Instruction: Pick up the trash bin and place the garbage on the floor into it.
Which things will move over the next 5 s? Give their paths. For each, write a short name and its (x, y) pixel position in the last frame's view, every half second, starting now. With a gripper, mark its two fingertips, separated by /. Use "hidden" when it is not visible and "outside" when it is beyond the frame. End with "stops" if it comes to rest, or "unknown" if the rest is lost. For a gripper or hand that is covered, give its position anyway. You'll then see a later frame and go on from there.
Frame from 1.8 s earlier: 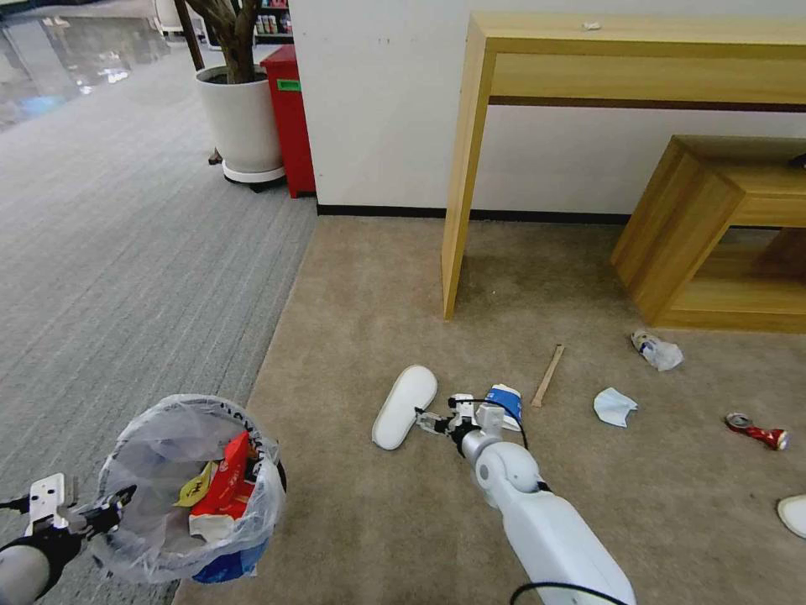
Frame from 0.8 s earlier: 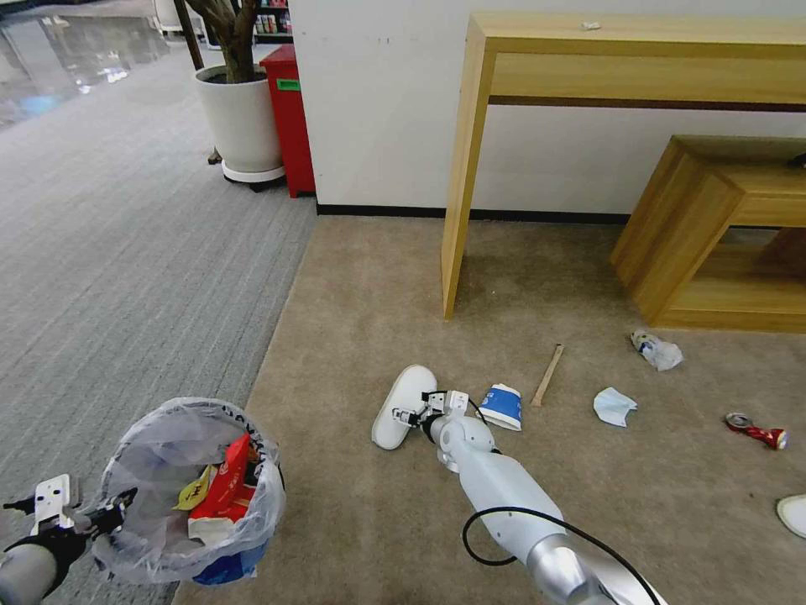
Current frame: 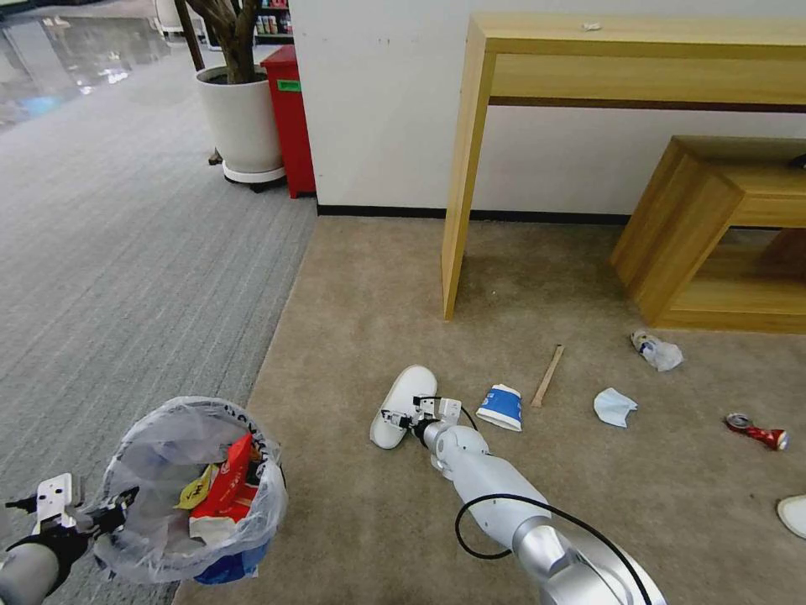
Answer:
blue trash bin with plastic liner: (191, 493) (195, 489) (199, 485) (225, 473) (267, 456) (309, 438) (308, 426) (297, 415) (287, 418) (276, 421) (259, 424)
white slipper: (403, 406) (408, 397) (413, 388) (390, 360) (348, 318) (306, 277) (279, 295) (256, 328) (246, 341) (237, 354) (252, 391)
robot's left gripper: (136, 493)/(136, 493) (139, 491)/(139, 491) (144, 485)/(145, 485) (153, 473)/(153, 473) (222, 434)/(223, 434) (274, 420)/(274, 420) (273, 410)/(273, 410) (254, 397)/(254, 397) (245, 395)/(245, 395) (236, 400)/(236, 400) (223, 404)/(223, 404)
robot's right gripper: (415, 419)/(384, 413) (405, 418)/(391, 416) (402, 408)/(402, 408) (411, 357)/(411, 357) (385, 284)/(385, 284) (312, 302)/(312, 302) (283, 355)/(283, 355) (270, 365)/(270, 365) (266, 370)/(260, 382) (275, 357)/(252, 397) (273, 351)/(239, 405)

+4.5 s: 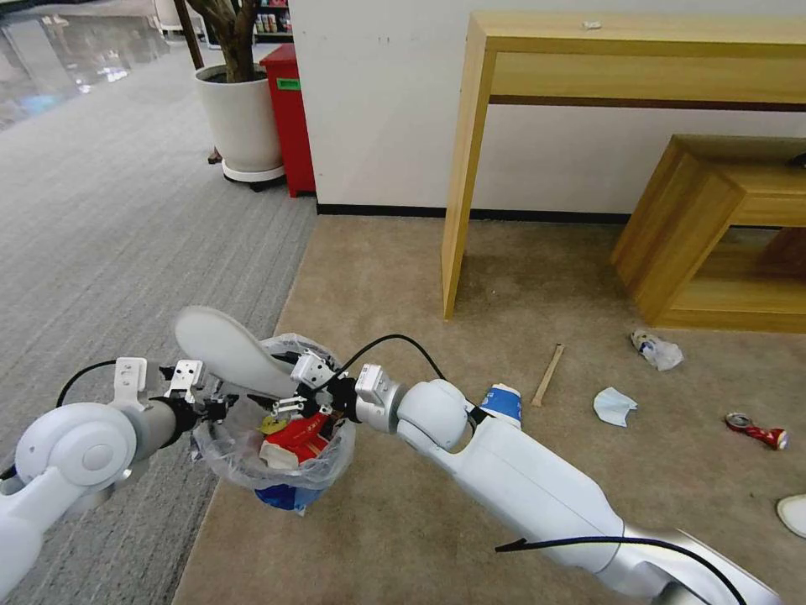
blue trash bin with plastic liner: (276, 421) (259, 424) (246, 426) (249, 426) (247, 429) (254, 435) (257, 441) (258, 445) (250, 447) (234, 445) (222, 444)
white slipper: (237, 354) (252, 391) (264, 425) (263, 443) (262, 447) (269, 454) (271, 459) (270, 463) (263, 464) (247, 462) (236, 460)
blue and white paper cup: (501, 407) (501, 407) (501, 407) (501, 407) (497, 407) (463, 407) (410, 407) (383, 411) (384, 424) (384, 440) (384, 440)
wooden stick: (548, 376) (548, 376) (548, 376) (548, 376) (548, 376) hidden (461, 375) (438, 377) (442, 389) (443, 403) (443, 403)
light blue face mask: (613, 406) (613, 406) (613, 406) (613, 406) (610, 406) (577, 407) (524, 406) (496, 409) (501, 422) (506, 437) (506, 437)
crushed red can: (756, 431) (756, 431) (756, 431) (756, 431) (752, 431) (716, 431) (660, 429) (633, 431) (642, 447) (652, 465) (652, 465)
robot's left gripper: (236, 400)/(236, 400) (223, 404)/(223, 404) (203, 410)/(203, 410) (197, 410)/(197, 410) (201, 416)/(201, 416) (209, 420)/(209, 420) (210, 425)/(210, 425) (209, 428)/(209, 428) (209, 430)/(209, 430) (175, 433)/(175, 433) (178, 428)/(178, 428)
robot's right gripper: (275, 357)/(252, 397) (273, 351)/(239, 405) (331, 294)/(288, 328) (401, 290)/(358, 313) (459, 325)/(416, 340) (473, 330)/(429, 344) (477, 335)/(433, 348) (488, 341)/(444, 351) (485, 344)/(441, 355) (472, 363)/(430, 378) (422, 417)/(393, 448)

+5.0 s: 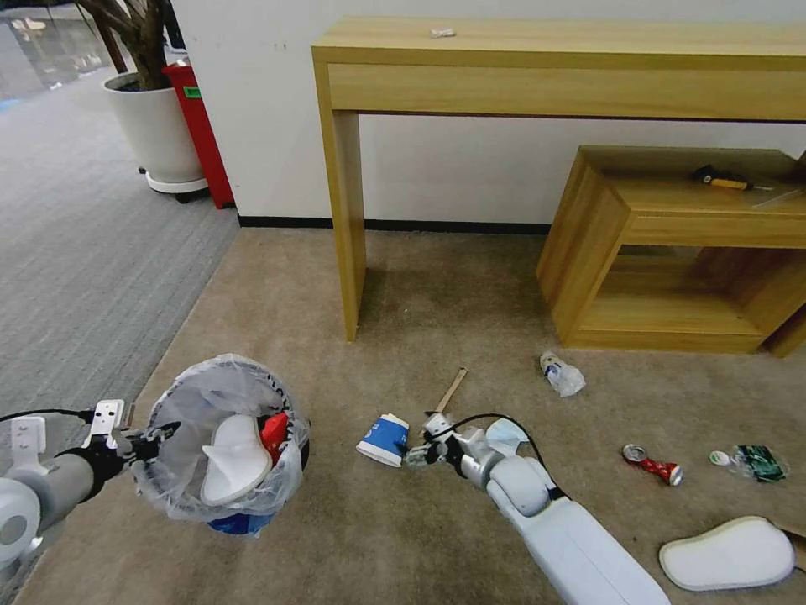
blue trash bin with plastic liner: (222, 444) (226, 445) (228, 444) (229, 441) (233, 440) (237, 437) (246, 437) (259, 442) stops
white slipper: (236, 460) (239, 461) (241, 460) (242, 458) (246, 456) (248, 455) (256, 454) (270, 459) (274, 461) stops
blue and white paper cup: (384, 440) (384, 440) (383, 440) (382, 437) (389, 429) (398, 416) (392, 372) (326, 289) (267, 353) (251, 412) (248, 441)
robot's left gripper: (178, 428)/(178, 428) (180, 429)/(180, 429) (182, 427)/(182, 427) (184, 423)/(185, 423) (188, 421)/(189, 421) (192, 419)/(192, 419) (200, 417)/(201, 417) (217, 420)/(217, 420) (222, 418)/(222, 419) stops
robot's right gripper: (422, 417)/(393, 448) (400, 428)/(378, 463) (392, 432)/(372, 464) (385, 438)/(372, 456) (384, 441)/(381, 445) (392, 424)/(392, 424) (391, 372)/(391, 372) (327, 286)/(327, 286) (256, 354)/(256, 354) (253, 399)/(247, 408) (300, 330)/(268, 360)

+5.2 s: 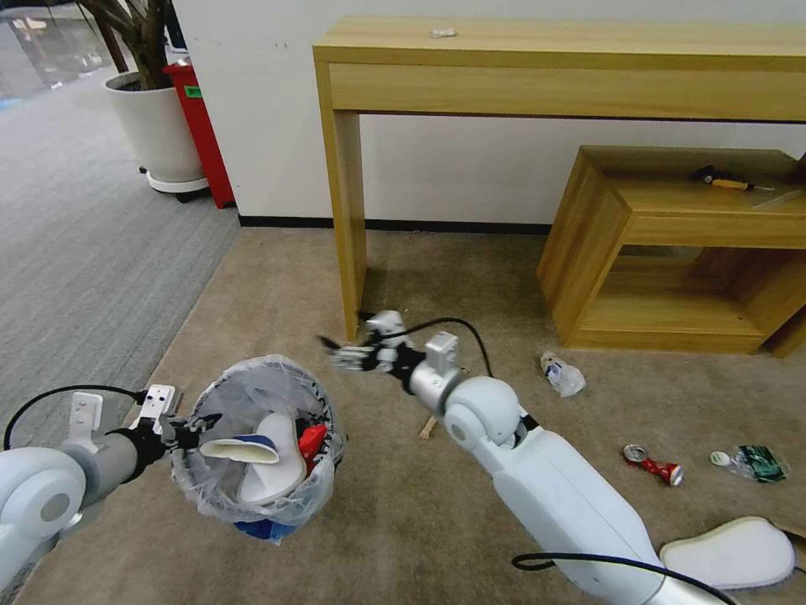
blue trash bin with plastic liner: (258, 446) (260, 447) (263, 448) (264, 449) (264, 446) (265, 446) (268, 444) (277, 452) (283, 462) (282, 460) (278, 454)
white slipper: (273, 459) (276, 460) (278, 461) (280, 461) (280, 459) (281, 459) (283, 458) (290, 465) (295, 473) (294, 471) (288, 469)
blue and white paper cup: (242, 449) (244, 450) (245, 451) (247, 452) (247, 450) (247, 450) (250, 448) (259, 455) (265, 462) (265, 460) (261, 454)
wooden stick: (443, 403) (443, 403) (443, 403) (443, 403) (443, 403) (439, 401) (427, 325) (334, 266) (242, 294) (226, 340) (275, 412)
robot's left gripper: (219, 418)/(219, 418) (219, 418)/(219, 418) (222, 421)/(223, 421) (224, 421)/(224, 421) (224, 419)/(224, 419) (224, 418)/(225, 418) (225, 416)/(225, 416) (234, 420)/(234, 420) (251, 433)/(252, 433) (245, 423)/(245, 423) (242, 418)/(242, 418)
robot's right gripper: (359, 314)/(320, 338) (463, 392)/(424, 391) (469, 408)/(433, 398) (457, 417)/(423, 407) (442, 416)/(427, 412) (438, 417)/(437, 417) (437, 349)/(437, 349) (356, 286)/(356, 286) (258, 344)/(258, 344) (267, 377)/(267, 378) (291, 381)/(269, 409)

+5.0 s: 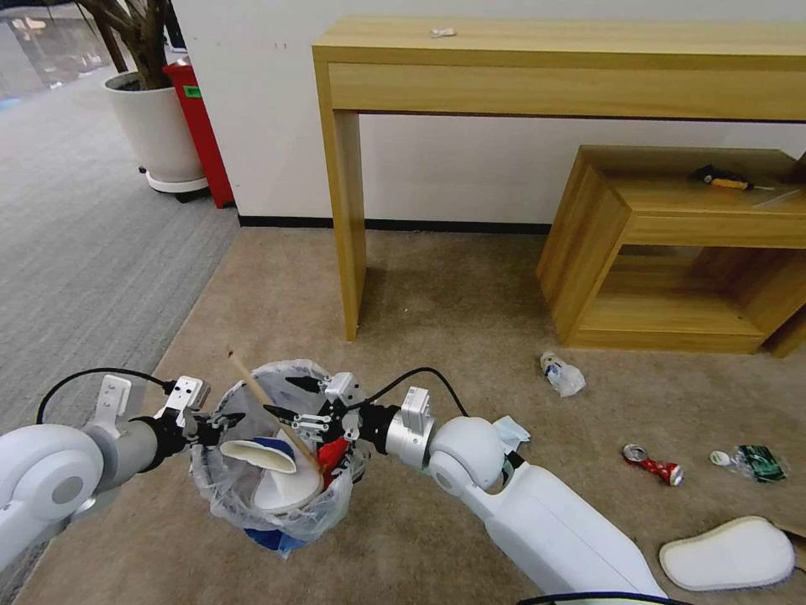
wooden stick: (275, 412) (275, 415) (281, 419) (285, 423) (285, 424) (287, 425) (289, 425) (293, 427) (297, 429) stops
light blue face mask: (506, 437) hidden hidden (506, 437) (506, 437) (506, 431) (497, 401) (440, 328) (335, 329) (288, 394) (293, 395)
robot's right gripper: (291, 381)/(269, 409) (377, 340)/(334, 369) (509, 389)/(468, 395) (537, 434)/(496, 428) (526, 449)/(491, 441) (514, 441)/(500, 439) (501, 402)/(501, 402) (441, 324)/(441, 324) (330, 335)/(330, 335) (285, 416)/(285, 416) (301, 392)/(280, 415)

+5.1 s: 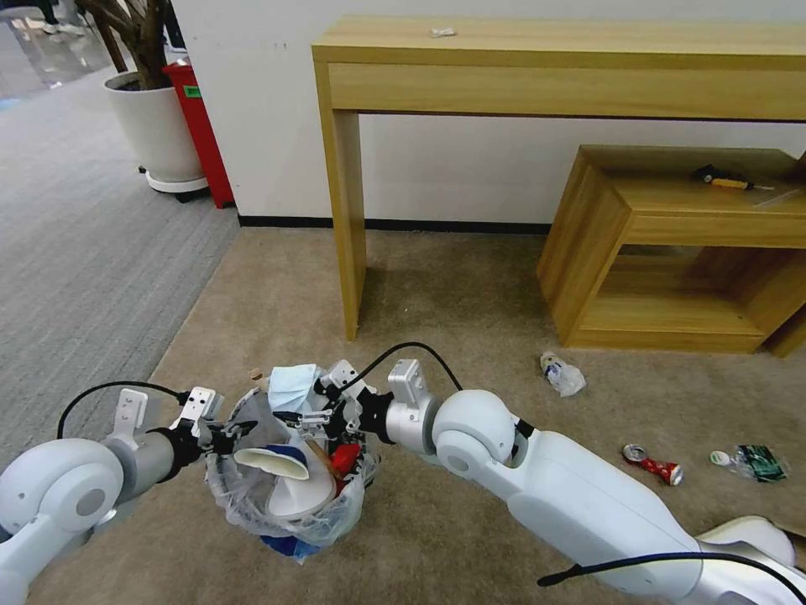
light blue face mask: (295, 389) (311, 432) (301, 434) (305, 434) (309, 434) stops
crushed red can: (652, 465) (652, 465) (652, 465) (652, 465) (629, 465) (579, 465) (529, 465) (510, 465) (506, 464) stops
robot's right gripper: (304, 386)/(278, 414) (316, 375)/(276, 418) (391, 327)/(348, 354) (543, 378)/(495, 389) (588, 387)/(536, 396) (593, 388)/(541, 396) (593, 398)/(542, 405) (569, 435)/(532, 456) (548, 452)/(520, 477) (528, 459)/(503, 482) (518, 463)/(503, 476)

